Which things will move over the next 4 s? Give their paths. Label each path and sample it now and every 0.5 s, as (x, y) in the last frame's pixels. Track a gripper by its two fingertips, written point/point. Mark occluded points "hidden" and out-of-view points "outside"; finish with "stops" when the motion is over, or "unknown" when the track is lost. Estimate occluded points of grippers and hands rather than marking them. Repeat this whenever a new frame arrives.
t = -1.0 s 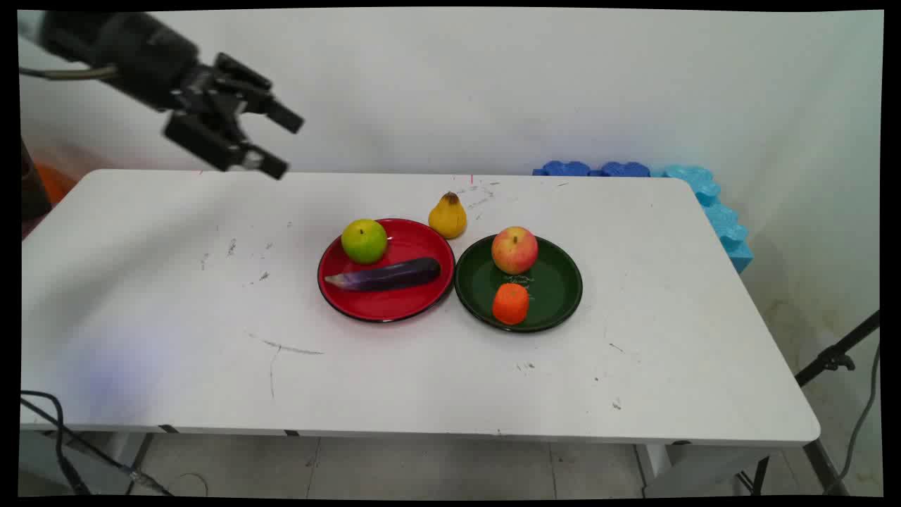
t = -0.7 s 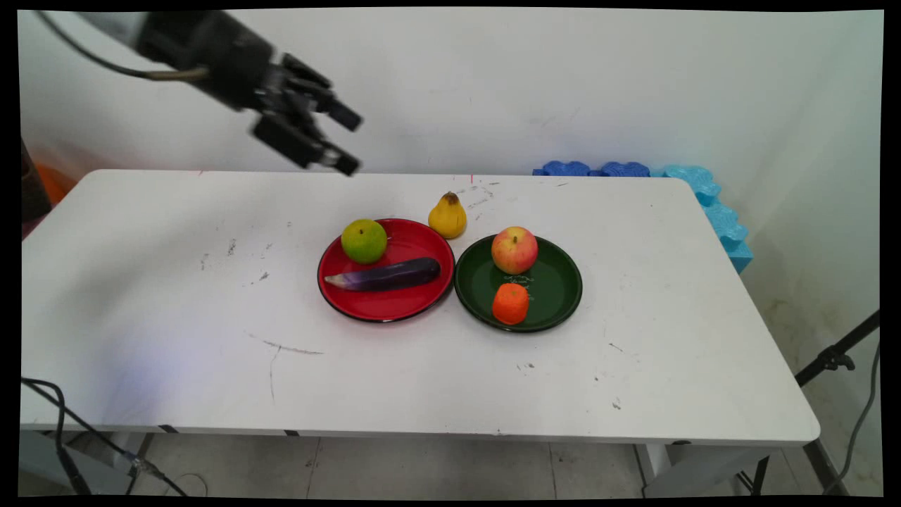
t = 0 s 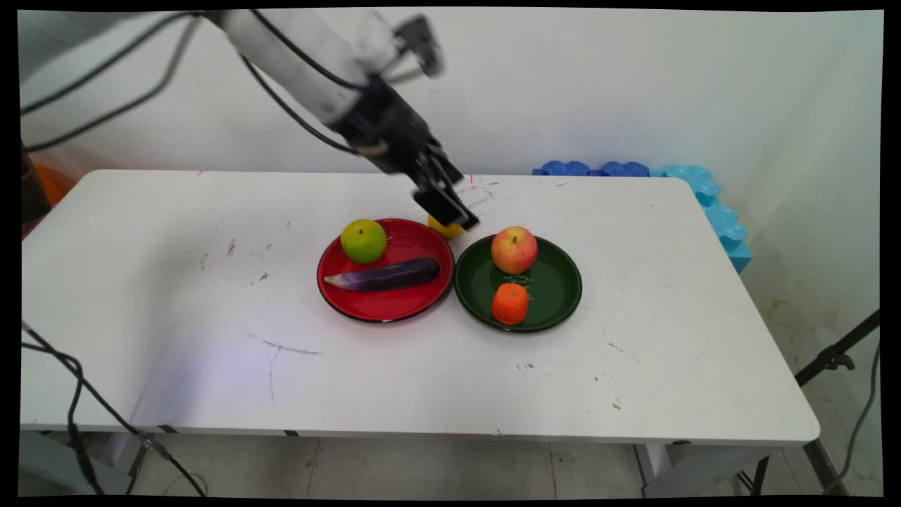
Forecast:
orange fruit: (511, 303) (511, 303) (511, 303) (511, 303) (510, 299) (506, 270) (483, 255) (449, 282) (439, 320)
black robot gripper: (473, 224)/(459, 179) (505, 271)/(491, 227) (518, 297)/(504, 259) (519, 310)/(507, 276) (517, 308)/(509, 282) (513, 279)/(506, 254) (489, 265)/(485, 238) (448, 296)/(452, 265) (438, 334)/(444, 302)

